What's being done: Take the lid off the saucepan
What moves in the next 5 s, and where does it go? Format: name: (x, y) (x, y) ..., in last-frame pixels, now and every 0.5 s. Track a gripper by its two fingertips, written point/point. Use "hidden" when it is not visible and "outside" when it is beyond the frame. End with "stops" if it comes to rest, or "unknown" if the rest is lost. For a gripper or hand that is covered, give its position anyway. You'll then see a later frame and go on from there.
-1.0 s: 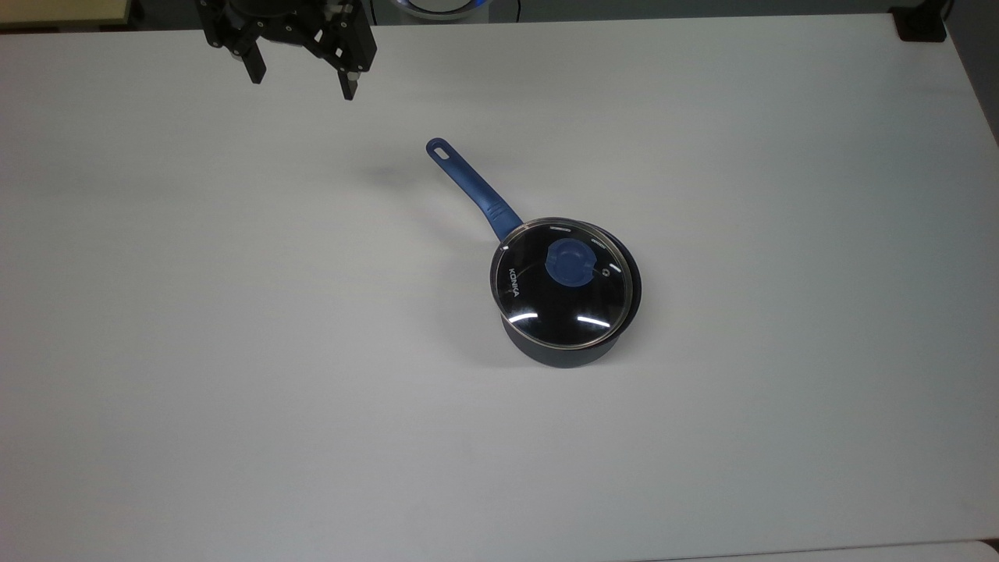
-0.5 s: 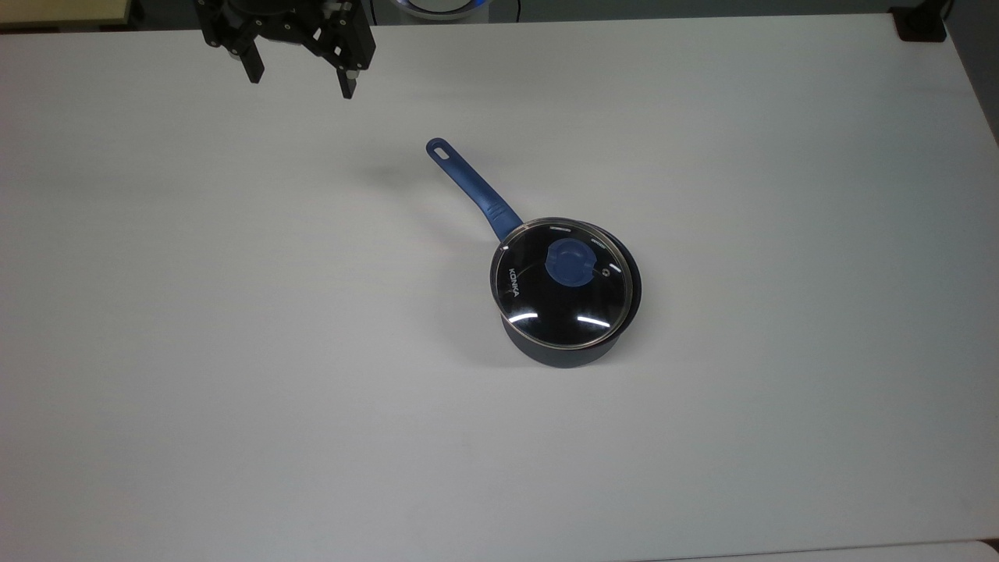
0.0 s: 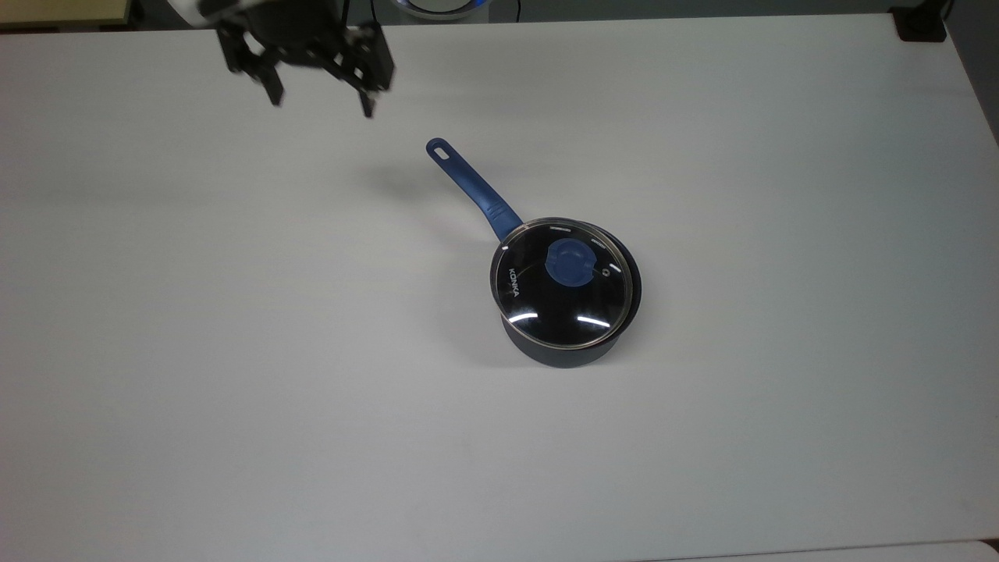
glass lid with blue knob: (564, 281) (564, 281) (564, 281) (564, 281) (563, 281) (495, 226) (325, 221) (334, 227) (356, 208) stops
gripper: (286, 105)/(369, 115) (461, 226)/(544, 233) (545, 257)/(620, 258) (543, 271)/(601, 271) (544, 270)/(593, 271) (461, 203)/(516, 207) (294, 206)/(344, 213) (310, 211)/(353, 216) (333, 195)/(375, 199) (308, 173)/(378, 184) (278, 64)/(361, 80)

